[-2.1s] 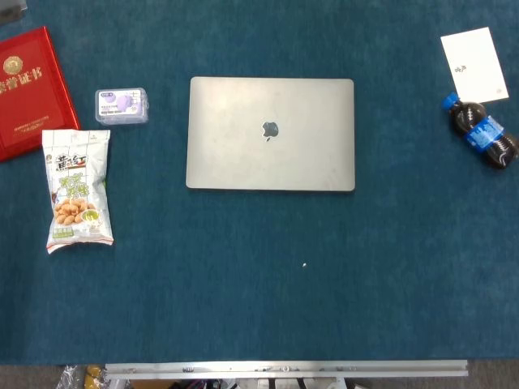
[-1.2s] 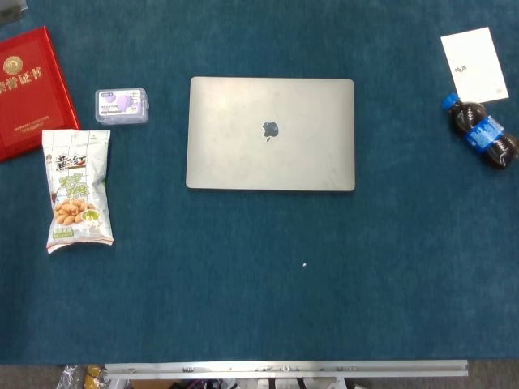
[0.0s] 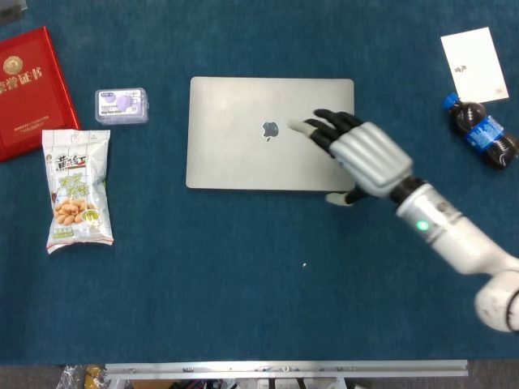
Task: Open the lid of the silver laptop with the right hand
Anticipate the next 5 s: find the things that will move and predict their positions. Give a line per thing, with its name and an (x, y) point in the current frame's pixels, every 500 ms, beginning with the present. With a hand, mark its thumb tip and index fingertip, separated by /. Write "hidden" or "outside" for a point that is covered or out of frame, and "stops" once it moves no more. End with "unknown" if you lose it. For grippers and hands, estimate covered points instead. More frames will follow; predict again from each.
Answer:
silver laptop: (271, 134) (271, 134) (271, 134) (271, 134) (271, 134) (268, 127) (266, 120) (271, 117) (275, 115) stops
left robot hand: outside outside outside outside outside outside outside outside outside (52, 198)/(70, 169) (110, 203)/(135, 176)
right robot hand: (328, 198)/(291, 124) (291, 201)/(246, 133) (274, 198)/(231, 131) (266, 194)/(226, 128) (263, 193)/(223, 127) (256, 183)/(220, 128) (251, 166)/(216, 120) (258, 148)/(225, 103) (264, 133)/(232, 87) (265, 125)/(234, 79) (267, 121)/(234, 74)

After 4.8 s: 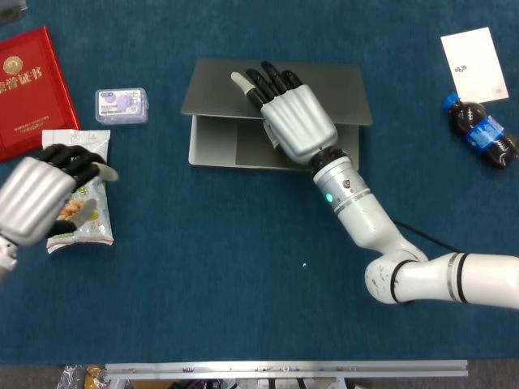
silver laptop: (277, 114) (277, 114) (277, 114) (278, 114) (278, 115) (279, 116) (279, 117) (279, 108) (280, 98) (280, 88) (280, 85)
left robot hand: (93, 202)/(115, 177) (136, 206)/(165, 176) (170, 194)/(199, 166) (183, 191)/(211, 165) (191, 194)/(217, 169) (190, 197)/(217, 173) (191, 198)/(217, 175) stops
right robot hand: (266, 122)/(234, 75) (268, 119)/(235, 73) (268, 118)/(236, 70) (269, 116)/(238, 69) (272, 112)/(241, 64) (276, 102)/(245, 53) (286, 80)/(257, 28) (294, 53)/(272, 4) (305, 34)/(289, 0) (324, 12)/(313, 0) (352, 1)/(344, 0)

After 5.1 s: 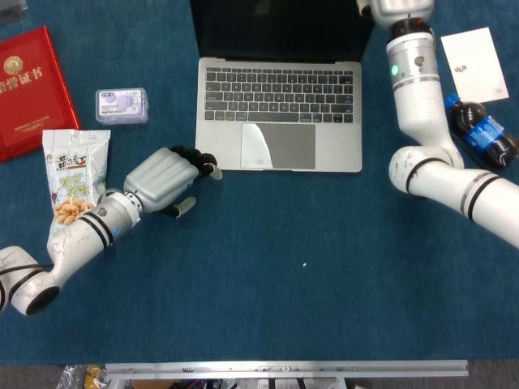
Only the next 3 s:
left robot hand: (194, 199)/(220, 177) (194, 201)/(220, 178) (179, 194)/(205, 169) (142, 162)/(165, 130) (56, 153)/(71, 113) (12, 159)/(21, 118) outside
right robot hand: (358, 0)/(350, 0) (367, 0)/(363, 0) (348, 9)/(352, 0) (420, 48)/(420, 0) (483, 80)/(485, 1) outside outside

